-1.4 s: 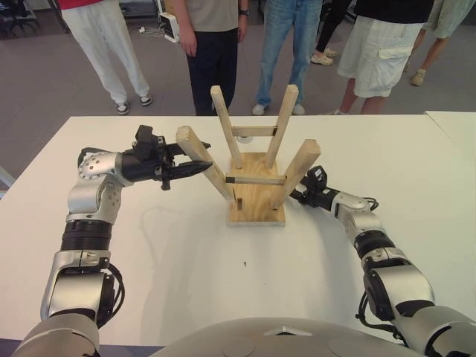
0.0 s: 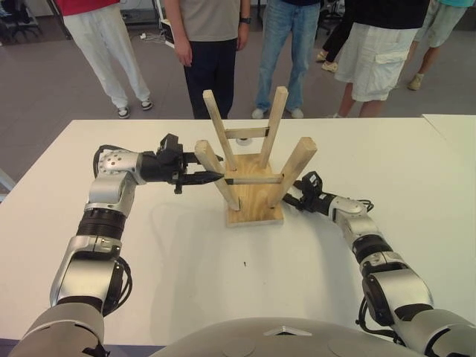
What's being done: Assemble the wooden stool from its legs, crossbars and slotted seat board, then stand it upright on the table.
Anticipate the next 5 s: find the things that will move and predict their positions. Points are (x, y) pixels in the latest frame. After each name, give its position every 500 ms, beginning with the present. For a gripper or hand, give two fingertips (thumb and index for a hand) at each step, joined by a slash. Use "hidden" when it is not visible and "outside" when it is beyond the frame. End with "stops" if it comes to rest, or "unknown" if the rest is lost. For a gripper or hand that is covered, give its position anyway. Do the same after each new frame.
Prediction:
wooden stool: (255, 170) (257, 170) (255, 168) (257, 170) (259, 171) (260, 171) (261, 171) (262, 172) (259, 170) (258, 170) (248, 182)
wooden stool leg: (218, 175) (221, 177) (221, 181) (224, 181) (228, 182) (229, 182) (229, 182) (230, 182) (228, 181) (226, 181) (241, 201)
left gripper: (223, 158)/(225, 176) (226, 162)/(228, 179) (216, 184)/(227, 209) (205, 177)/(220, 200) (195, 169)/(213, 190) (199, 141)/(222, 154) (209, 109)/(238, 111) (205, 114)/(237, 120) (147, 102)/(176, 102) (136, 113)/(162, 111) (140, 126)/(164, 126)
right gripper: (291, 182)/(281, 196) (293, 184)/(282, 196) (341, 106)/(321, 113) (306, 118)/(290, 132) (272, 129)/(259, 151) (284, 117)/(268, 135) (318, 96)/(296, 105) (320, 96)/(297, 105) (334, 131)/(316, 141) (311, 172)/(295, 182) (287, 196)/(275, 205)

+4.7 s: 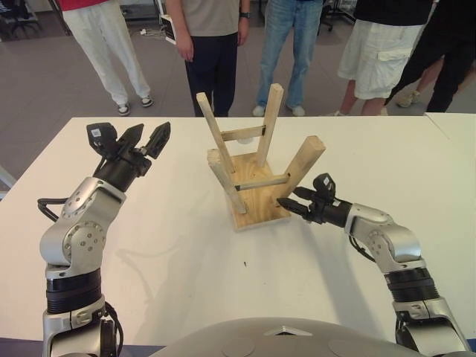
wooden stool: (257, 170) (242, 190) (246, 191) (250, 191) (251, 189) (249, 181) (252, 173) (254, 180) (252, 185) (250, 187) (255, 167)
wooden stool leg: (226, 181) (251, 215) (231, 210) (211, 206) (199, 200) (197, 182) (205, 156) (211, 151) (210, 154) (209, 153) hidden
left gripper: (144, 124)/(169, 122) (138, 128)/(161, 129) (155, 155)/(176, 163) (173, 181)/(191, 197) (183, 203)/(199, 222) (181, 205)/(198, 225) (180, 194)/(198, 215) (182, 194)/(199, 217) (197, 203)/(209, 227) (205, 211)/(212, 228) (202, 194)/(207, 196)
right gripper: (292, 190)/(277, 199) (284, 199)/(274, 208) (294, 201)/(285, 212) (305, 203)/(295, 216) (310, 207)/(301, 221) (312, 208)/(304, 221) (320, 196)/(312, 210) (321, 194)/(314, 208) (311, 200)/(303, 216) (302, 207)/(291, 221) (312, 184)/(305, 186)
bystander hand on the left: (193, 57)/(190, 63) (193, 56)/(190, 62) (194, 56)/(192, 62) (195, 57)/(193, 63) (199, 58)/(196, 64) (201, 57)/(199, 62) (200, 56)/(198, 62) (200, 57)/(198, 63) (200, 56)/(198, 62) (199, 54)/(197, 60) (198, 49)/(196, 55)

